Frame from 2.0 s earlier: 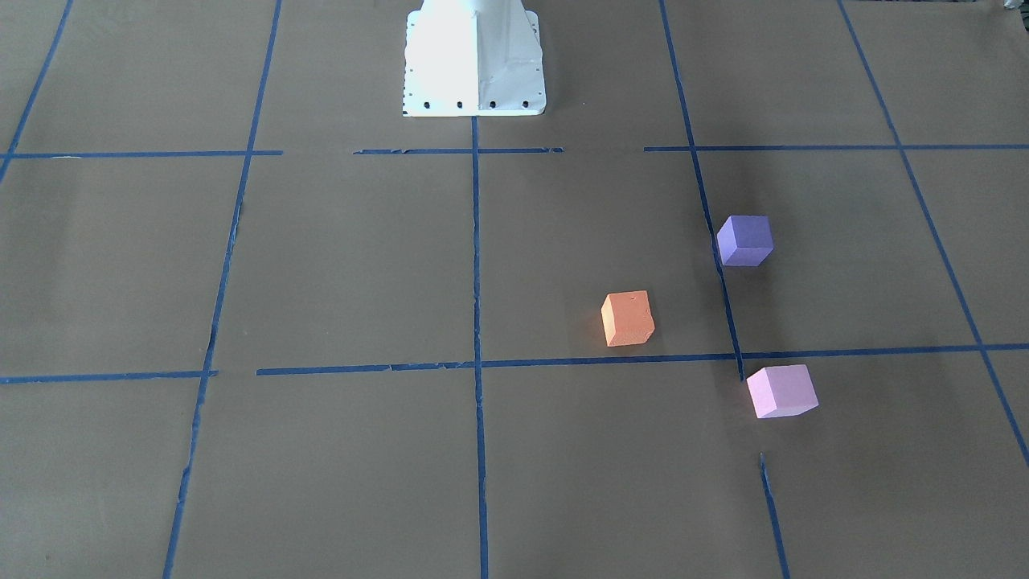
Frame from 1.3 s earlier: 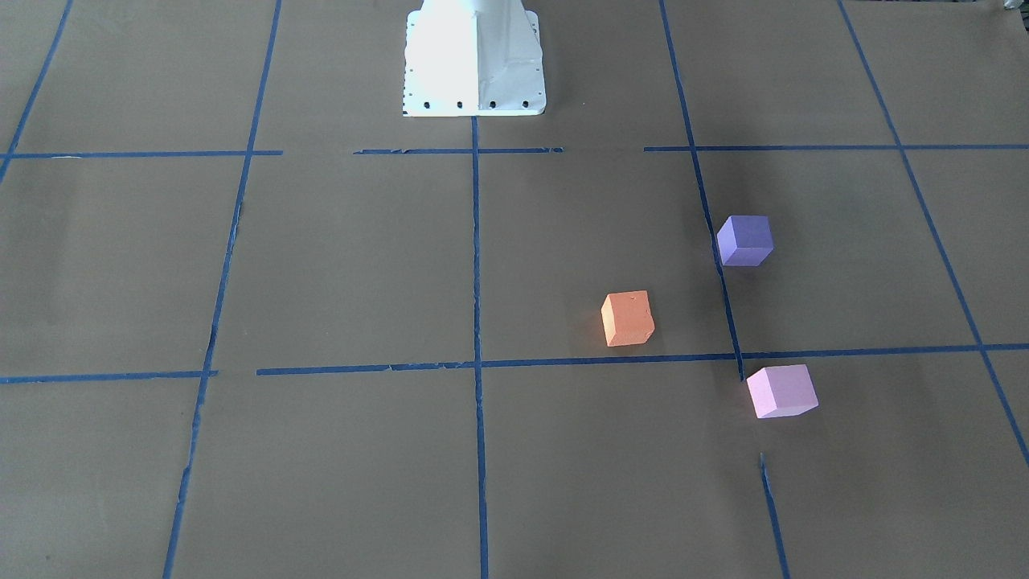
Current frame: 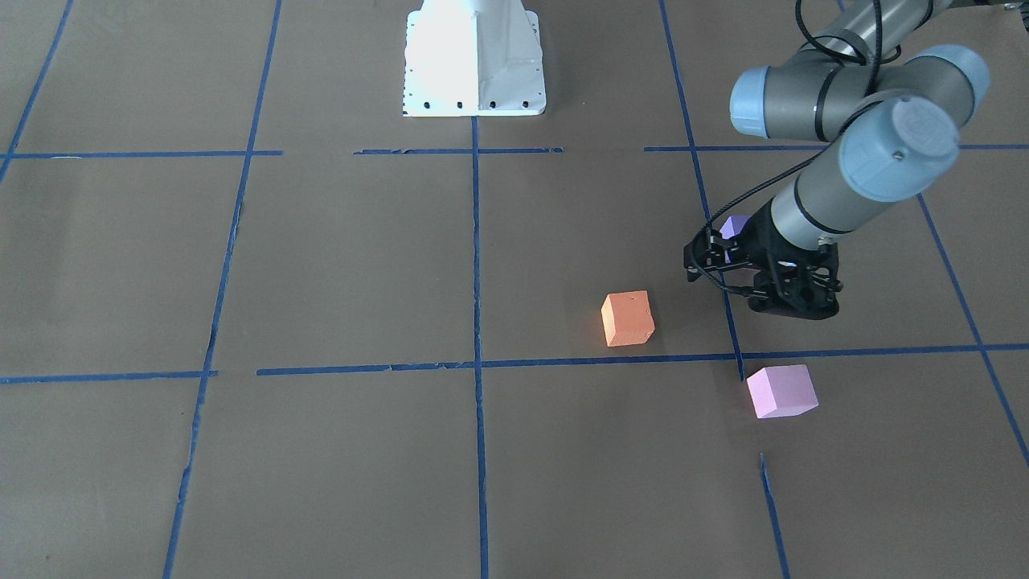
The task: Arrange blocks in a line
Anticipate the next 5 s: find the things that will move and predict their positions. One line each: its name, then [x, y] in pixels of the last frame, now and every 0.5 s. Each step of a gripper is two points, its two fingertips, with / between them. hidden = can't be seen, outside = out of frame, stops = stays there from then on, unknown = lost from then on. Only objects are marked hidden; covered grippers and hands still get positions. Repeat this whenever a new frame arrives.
orange block: [627, 318] [627, 318] [627, 318] [627, 319] [630, 320] [664, 314] [699, 308] [733, 302] [742, 305] [750, 308] [758, 310]
robot's left gripper: [754, 286]/[693, 276] [680, 286]/[621, 284] [669, 300]/[612, 304] [660, 308]/[604, 314] [655, 315]/[601, 321] [640, 315]/[592, 319] [634, 316]/[601, 317] [739, 296]/[703, 297] [801, 278]/[767, 277] [783, 297]/[751, 296] [767, 310]/[736, 308]

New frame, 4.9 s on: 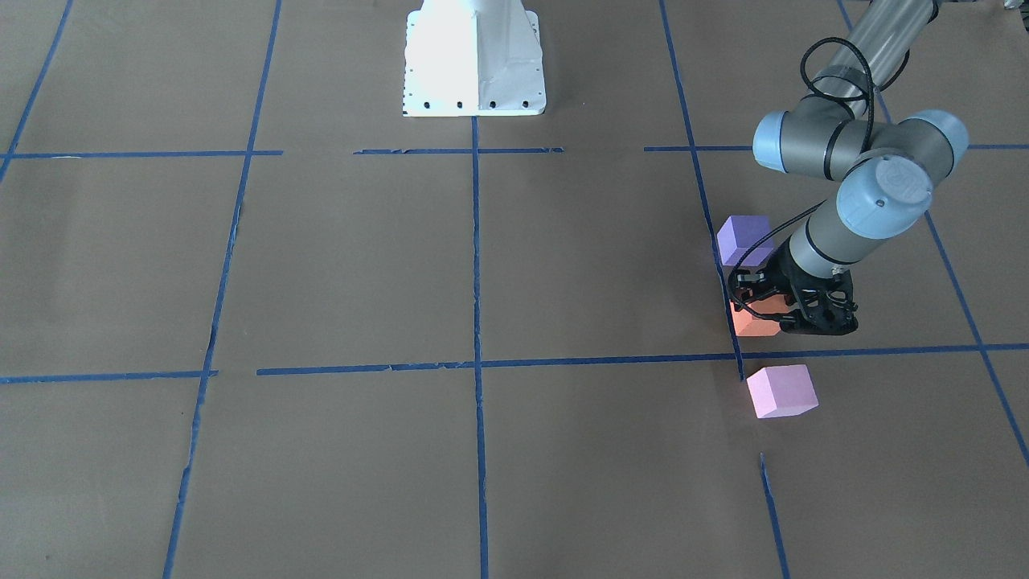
robot's left gripper: [768, 309]/[737, 307] [770, 310]/[739, 309] [772, 309]/[740, 308] [771, 308]/[738, 307] [782, 307]/[733, 305] [786, 307]/[733, 305] [798, 310]/[743, 308] [868, 296]/[806, 297] [978, 280]/[910, 279] outside outside

